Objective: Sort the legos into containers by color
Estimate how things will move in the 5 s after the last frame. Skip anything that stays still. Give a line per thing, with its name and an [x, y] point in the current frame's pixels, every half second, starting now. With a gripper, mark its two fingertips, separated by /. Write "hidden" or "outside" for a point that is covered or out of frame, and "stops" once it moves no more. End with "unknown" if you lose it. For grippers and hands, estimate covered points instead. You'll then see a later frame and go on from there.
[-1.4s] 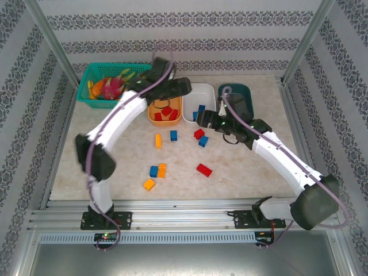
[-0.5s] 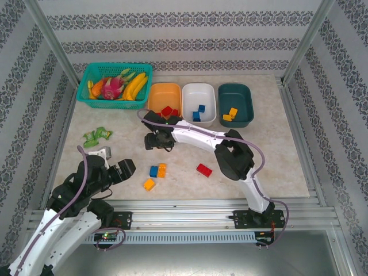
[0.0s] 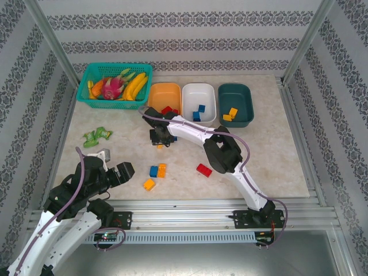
narrow yellow lego brick: [159, 141] [191, 130] [223, 119] [242, 113] [242, 114] [243, 115] [243, 115] [243, 115] [243, 115] [243, 115] hidden
long red lego brick: [204, 170] [204, 170] [204, 170] [204, 170] [204, 170] [204, 170] [204, 170] [204, 171] [200, 167] [188, 147] [168, 101]
robot's left gripper: [118, 173]/[133, 168] [134, 155]/[148, 150] [178, 120]/[192, 117] [192, 114]/[205, 111] [190, 117]/[204, 114] [180, 139]/[194, 135] [186, 171]/[200, 162] [198, 178]/[209, 166] [201, 178]/[205, 173] [187, 148]/[192, 144] [166, 98]/[172, 95]
robot's right gripper: [158, 143]/[162, 142] [172, 121]/[176, 121] [236, 109]/[240, 110] [242, 113]/[246, 114] [237, 109]/[246, 112] [225, 104]/[238, 107] [215, 158]/[228, 158] [218, 163]/[231, 162] [219, 164]/[232, 164] [214, 155]/[227, 155] [200, 126]/[213, 130]

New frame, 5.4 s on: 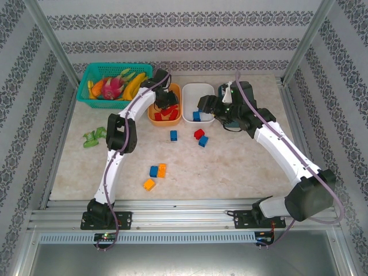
short yellow lego brick: [149, 185] [149, 185] [149, 185] [149, 185] [149, 185] [147, 183] [145, 181] hidden [227, 100] [229, 100] [230, 103]
robot's left gripper: [170, 106]/[175, 104] [170, 101]/[179, 97] [158, 86]/[169, 80] [126, 146]/[140, 141] [116, 178]/[130, 174] [115, 179]/[129, 177] [115, 179]/[129, 177] [129, 156]/[142, 150] [172, 115]/[186, 110] [203, 92]/[216, 89] [201, 96]/[215, 92]
robot's right gripper: [199, 105]/[210, 112] [197, 106]/[207, 113] [186, 124]/[198, 129] [162, 163]/[177, 165] [144, 179]/[157, 187] [146, 182]/[153, 189] [139, 171]/[144, 175] [175, 120]/[181, 123] [226, 96]/[232, 98] [226, 100]/[231, 102] [226, 100]/[236, 104]

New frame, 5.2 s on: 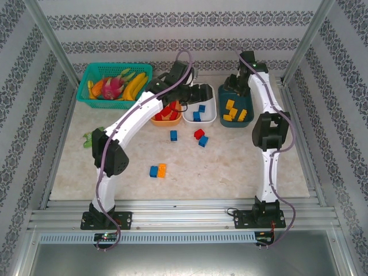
robot's left gripper: [196, 99]/[210, 96] [169, 113]/[184, 110] [142, 164]/[157, 162] [146, 173]/[159, 171] [149, 173]/[159, 172] [149, 173]/[156, 173] [144, 171]/[153, 171] [146, 171]/[151, 171] [169, 127]/[175, 126] [194, 102]/[200, 101] [194, 103]/[200, 102]
robot's right gripper: [227, 89]/[237, 93] [214, 90]/[226, 93] [188, 151]/[199, 150] [182, 162]/[193, 162] [182, 162]/[192, 162] [181, 161]/[191, 160] [178, 160]/[188, 160] [177, 156]/[189, 154] [200, 118]/[212, 122] [223, 95]/[233, 104] [221, 100]/[231, 109]

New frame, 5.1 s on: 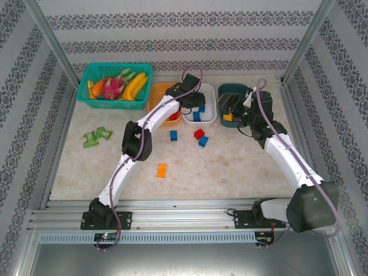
long orange-yellow lego brick: [162, 170] [162, 170] [162, 170] [162, 170] [164, 168] [188, 144] [229, 104] [240, 99] [241, 103] hidden [241, 103]
robot's left gripper: [193, 103]/[201, 102] [193, 99]/[202, 97] [154, 117]/[170, 113] [122, 168]/[139, 165] [120, 177]/[136, 174] [138, 160]/[153, 157] [182, 122]/[197, 119] [202, 108]/[216, 106] [201, 112]/[215, 110] [175, 127]/[190, 125] [167, 141]/[182, 140]
robot's right gripper: [221, 100]/[231, 109] [219, 105]/[230, 113] [184, 140]/[199, 141] [156, 170]/[171, 171] [161, 172]/[168, 173] [175, 143]/[181, 144] [231, 100]/[236, 101] [238, 99]/[243, 100] [236, 99]/[246, 102] [213, 96]/[226, 99] [206, 145]/[217, 148]

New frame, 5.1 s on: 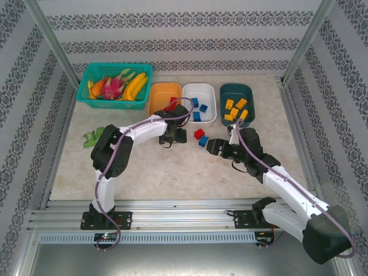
small red lego brick: [199, 134] [199, 134] [199, 134] [199, 134] [199, 134] [199, 134] [199, 134] [199, 134] [198, 135] [192, 137] [170, 117]
robot's left gripper: [167, 141]/[181, 141] [172, 136]/[180, 136] [173, 133]/[179, 133] [196, 109]/[202, 109] [201, 116]/[207, 115] [196, 113]/[208, 109] [185, 136]/[199, 129] [192, 135]/[206, 129] [192, 137]/[203, 132] [188, 139]/[196, 135] [170, 116]/[178, 112]
robot's right gripper: [207, 144]/[217, 146] [207, 143]/[217, 146] [213, 133]/[223, 136] [218, 114]/[229, 119] [222, 109]/[233, 116] [221, 110]/[232, 117] [220, 134]/[231, 139] [220, 137]/[230, 142] [220, 137]/[231, 142] [220, 135]/[231, 141] [205, 129]/[217, 131]

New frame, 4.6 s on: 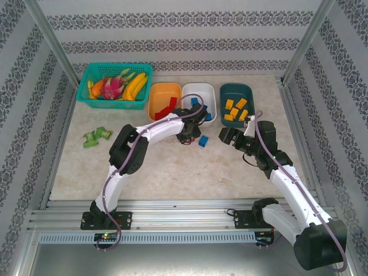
small red lego brick: [191, 138] [165, 112] hidden [163, 104] [163, 104] [163, 104] [163, 104] [163, 104] hidden hidden hidden
robot's left gripper: [185, 139]/[193, 136] [166, 109]/[173, 106] [159, 101]/[166, 99] [157, 104]/[167, 101] [152, 97]/[167, 93] [143, 132]/[161, 127] [139, 141]/[156, 135] [144, 131]/[160, 124] [165, 109]/[180, 100] [172, 95]/[186, 86] [171, 91]/[185, 82]
robot's right gripper: [220, 132]/[231, 137] [199, 129]/[211, 131] [191, 116]/[202, 119] [193, 118]/[204, 122] [200, 131]/[214, 137] [198, 138]/[211, 143] [201, 140]/[207, 143] [199, 134]/[205, 135] [198, 97]/[203, 98] [201, 95]/[206, 97] [199, 92]/[209, 96]

